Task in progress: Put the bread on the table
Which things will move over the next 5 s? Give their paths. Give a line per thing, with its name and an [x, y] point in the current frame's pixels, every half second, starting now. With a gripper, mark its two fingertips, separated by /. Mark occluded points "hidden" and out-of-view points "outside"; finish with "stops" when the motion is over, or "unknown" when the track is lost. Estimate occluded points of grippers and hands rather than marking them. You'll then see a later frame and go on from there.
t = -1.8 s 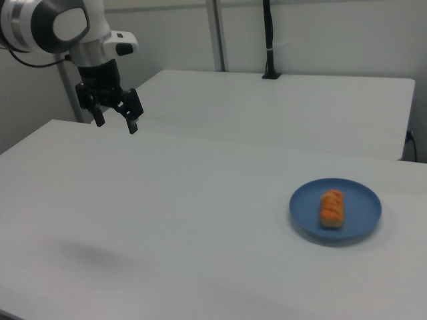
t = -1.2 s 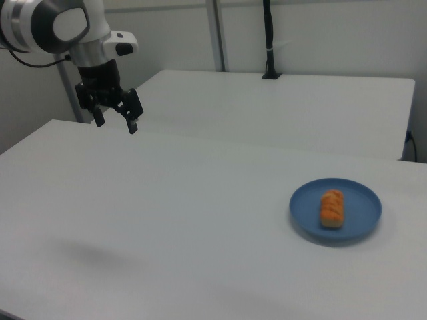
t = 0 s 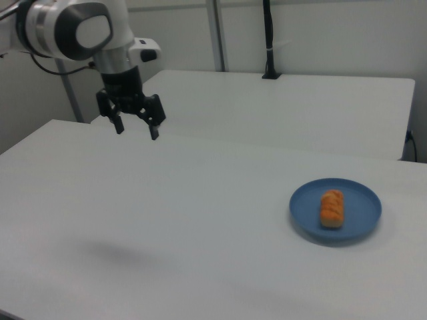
small bread loaf: [332, 209] [332, 209] [332, 209] [332, 209] [332, 209] [332, 209] [332, 209] [332, 205] [332, 199] [326, 180] [293, 152]
gripper: [153, 138]/[121, 133] [210, 139]/[177, 134] [263, 144]/[229, 142] [317, 162]/[282, 160] [336, 188]/[302, 185] [346, 199]/[313, 196] [349, 211]/[317, 207] [343, 215]/[323, 212] [341, 213]/[324, 211] [343, 190]/[325, 189] [308, 150]/[289, 150]

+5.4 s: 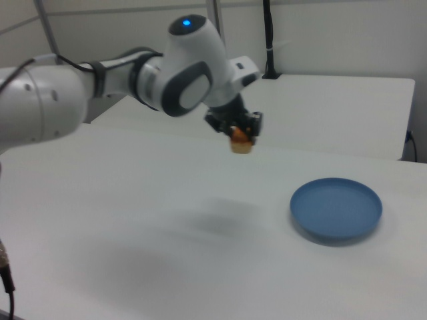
small bread loaf: [243, 138] [185, 139] [137, 146] [108, 157] [107, 164] [106, 172] stops
gripper: [252, 143]/[234, 142] [194, 145]/[178, 142] [135, 150]/[122, 147] [112, 165]/[100, 162] [111, 178]/[100, 175] [114, 178]/[102, 175] [115, 171]/[96, 167] [105, 148]/[88, 141] [89, 125]/[75, 113] [100, 128]/[80, 114] [119, 126]/[88, 118]

